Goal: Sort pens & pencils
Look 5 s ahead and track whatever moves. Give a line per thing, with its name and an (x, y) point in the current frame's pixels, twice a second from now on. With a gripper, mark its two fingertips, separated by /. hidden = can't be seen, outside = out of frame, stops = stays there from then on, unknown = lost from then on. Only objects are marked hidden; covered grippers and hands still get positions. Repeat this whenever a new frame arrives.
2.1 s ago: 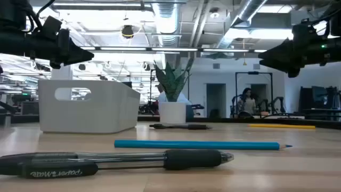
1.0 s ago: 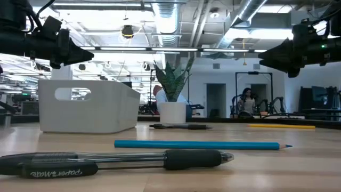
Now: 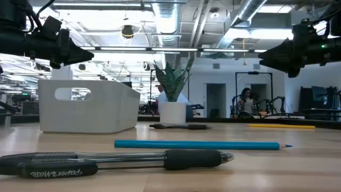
robot's right gripper: (258, 58)/(259, 64) (258, 58)/(259, 64) (258, 58)/(259, 64) (258, 58)/(259, 64) (257, 57)/(259, 65) (259, 46)/(260, 54) (264, 1)/(262, 10) outside/(279, 17) outside outside outside

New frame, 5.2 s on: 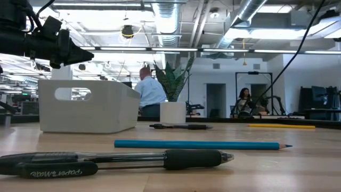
white plastic bin: hidden hidden hidden hidden hidden hidden hidden (262, 29) (262, 56) (217, 86) (191, 99)
robot's right gripper: outside outside outside outside outside outside outside (264, 52)/(265, 54) (246, 83)/(247, 84) (215, 114)/(216, 115) (203, 114)/(205, 115)

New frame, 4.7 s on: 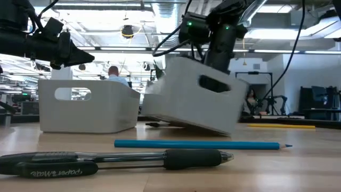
white plastic bin: (90, 106) (90, 106) (90, 106) (90, 106) (90, 106) (90, 106) (84, 106) (70, 106) stops
white plastic bin: (194, 97) (189, 101) (186, 103) (184, 105) (181, 108) (177, 108) (160, 108) (152, 107) stops
robot's right gripper: (202, 114)/(204, 115) (203, 114)/(205, 115) (199, 115)/(202, 116) (198, 114)/(201, 115) (195, 113)/(203, 115) (189, 110)/(205, 116) (178, 104)/(195, 113) (173, 82)/(188, 91) (191, 48)/(201, 56) (200, 62)/(203, 65) (208, 85)/(208, 87)

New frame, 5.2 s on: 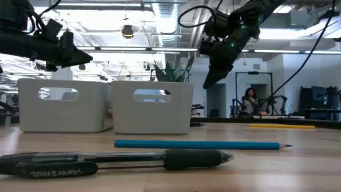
black ballpoint pen: (179, 124) (179, 124) (179, 124) (179, 124) (179, 124) (179, 124) (181, 124) (183, 117) (179, 95) (171, 67) (163, 60)
robot's right gripper: (203, 86)/(202, 88) (197, 84)/(197, 87) (197, 84)/(197, 87) (198, 111)/(199, 112) (197, 130)/(197, 129) (195, 131)/(195, 130) (197, 131)/(198, 131) (198, 119)/(199, 119) (194, 95)/(196, 95) (183, 67)/(185, 69) (167, 54)/(170, 59)

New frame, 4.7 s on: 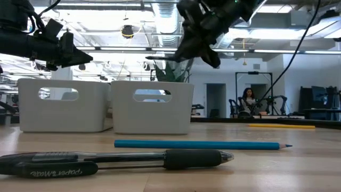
black ballpoint pen: (168, 58) (159, 61) (157, 81) hidden hidden hidden hidden hidden hidden hidden hidden
robot's left gripper: (90, 61)/(92, 60) (90, 61)/(92, 60) (90, 62)/(92, 61) (90, 63)/(93, 62) (90, 63)/(93, 62) (90, 63)/(93, 62) (91, 62)/(93, 60) (88, 63)/(92, 60) (90, 60)/(95, 52) (91, 56)/(95, 47) (94, 45)/(100, 40)
robot's right gripper: (174, 58)/(176, 61) (164, 58)/(167, 63) (164, 79)/(169, 83) (163, 87)/(168, 92) (162, 86)/(169, 93) (153, 62)/(163, 75) (176, 44)/(182, 53) (198, 55)/(202, 59) (199, 60)/(203, 63) (196, 57)/(200, 60) (196, 55)/(200, 58)

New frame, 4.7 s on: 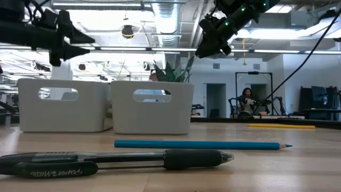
robot's left gripper: (90, 50)/(94, 41) (104, 36)/(108, 36) (110, 60)/(108, 62) (110, 74)/(109, 76) (108, 74)/(106, 77) (108, 77)/(102, 80) (109, 100)/(101, 101) (107, 110)/(98, 110) (105, 121)/(96, 120) (105, 121)/(99, 120) (102, 124)/(94, 126)
robot's right gripper: (195, 55)/(199, 58) (196, 56)/(200, 58) (196, 56)/(201, 59) (197, 58)/(202, 61) (194, 68)/(199, 70) (205, 65)/(210, 67) (209, 62)/(214, 64) (210, 63)/(214, 65) (212, 64)/(216, 67) stops

